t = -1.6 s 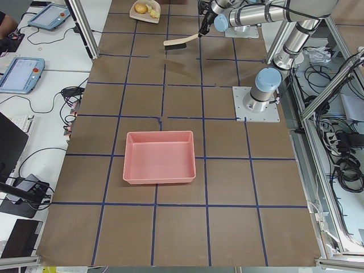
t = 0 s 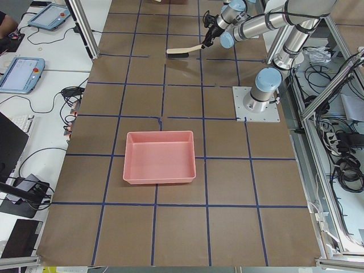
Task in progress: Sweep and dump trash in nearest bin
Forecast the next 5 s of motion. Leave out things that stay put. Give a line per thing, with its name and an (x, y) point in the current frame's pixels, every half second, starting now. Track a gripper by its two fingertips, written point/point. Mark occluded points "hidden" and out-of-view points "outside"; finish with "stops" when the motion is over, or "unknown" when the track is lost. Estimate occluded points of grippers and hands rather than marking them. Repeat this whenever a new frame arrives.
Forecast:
robot's left gripper: (202, 48)/(202, 45) (203, 49)/(203, 47) (204, 49)/(204, 47) (204, 50)/(205, 48) (205, 52)/(205, 49) (206, 52)/(206, 49) (207, 53)/(207, 50) (207, 53)/(207, 49) (207, 54)/(207, 49) (205, 52)/(206, 43) (194, 39)/(196, 31)

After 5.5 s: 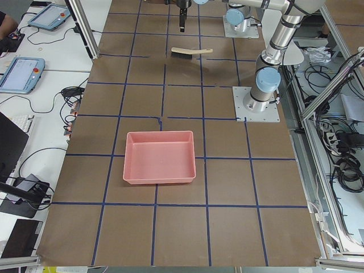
beige dustpan: hidden hidden (131, 22) (131, 33) (132, 46) (134, 53) stops
robot's left gripper: (182, 33)/(184, 22) (174, 30)/(174, 19) stops
robot's right gripper: outside outside (153, 5)/(152, 3) (154, 27)/(153, 24) (158, 38)/(157, 35) (158, 45)/(158, 41) (159, 45)/(158, 40) (157, 40)/(155, 31) (156, 16)/(154, 8) outside outside

